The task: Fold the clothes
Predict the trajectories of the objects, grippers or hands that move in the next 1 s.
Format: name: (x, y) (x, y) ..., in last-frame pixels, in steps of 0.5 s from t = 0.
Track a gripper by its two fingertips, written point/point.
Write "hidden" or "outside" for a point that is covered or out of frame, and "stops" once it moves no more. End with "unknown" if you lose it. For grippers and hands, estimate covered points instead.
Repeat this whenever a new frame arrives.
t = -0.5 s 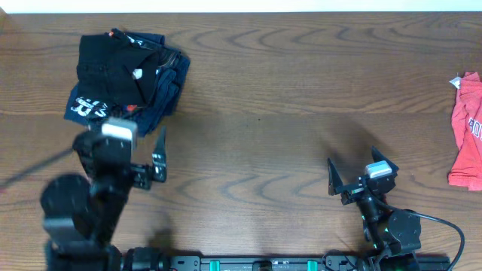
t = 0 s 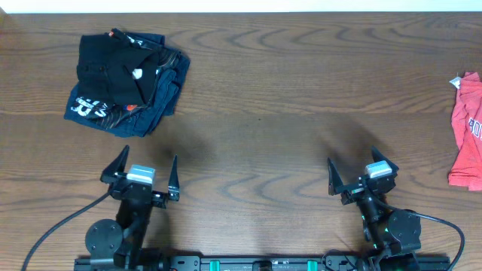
robot's left gripper: (131, 147)/(176, 156) (140, 147)/(181, 155) (151, 148)/(190, 159)

